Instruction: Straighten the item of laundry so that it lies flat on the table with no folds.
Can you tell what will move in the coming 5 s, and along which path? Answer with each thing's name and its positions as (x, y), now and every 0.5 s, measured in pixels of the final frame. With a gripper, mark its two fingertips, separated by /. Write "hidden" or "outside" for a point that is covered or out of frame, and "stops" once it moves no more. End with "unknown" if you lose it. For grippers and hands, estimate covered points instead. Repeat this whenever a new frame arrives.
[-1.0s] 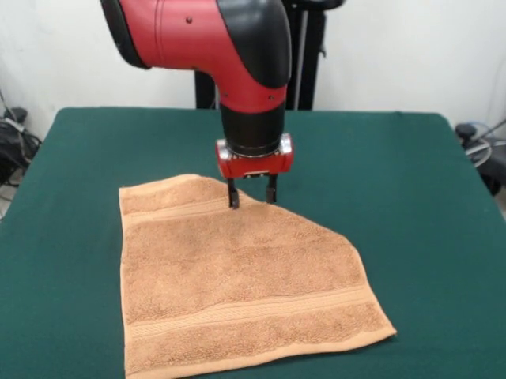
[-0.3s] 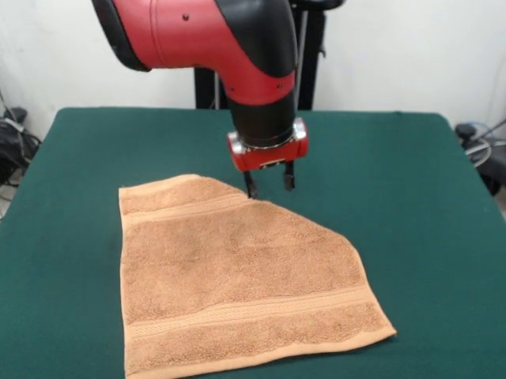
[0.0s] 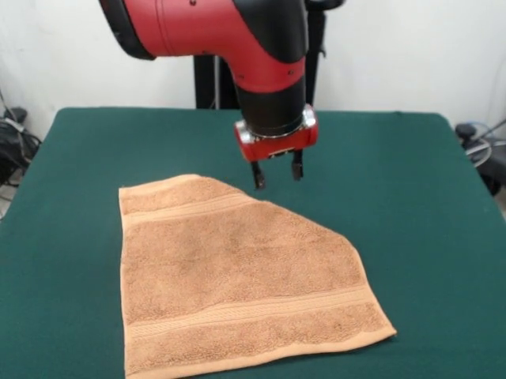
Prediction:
orange towel: (239, 280) (239, 280) (239, 280) (239, 280) (239, 280) (237, 281) (237, 281) (236, 281) (228, 278) (210, 273) (200, 269)
gripper: (295, 178)/(268, 186) (292, 177)/(266, 186) (292, 193)/(269, 202) (291, 208)/(270, 218) (291, 209)/(270, 218) (269, 219)/(269, 219) (270, 219)/(270, 219) (269, 218)/(269, 218) (257, 212)/(257, 212) (222, 194)/(222, 194) (211, 190)/(211, 190)

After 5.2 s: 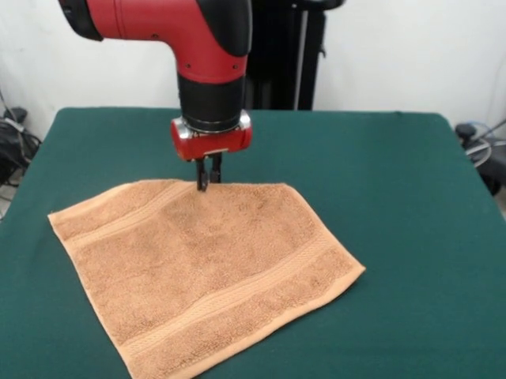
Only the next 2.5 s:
orange towel: (199, 268) (198, 266) (197, 259) (198, 247) (201, 238) (202, 235)
gripper: (210, 188)/(210, 188) (208, 185)/(208, 185) (205, 174)/(205, 174) (198, 160)/(198, 160) (205, 147)/(205, 147) (205, 147)/(205, 147)

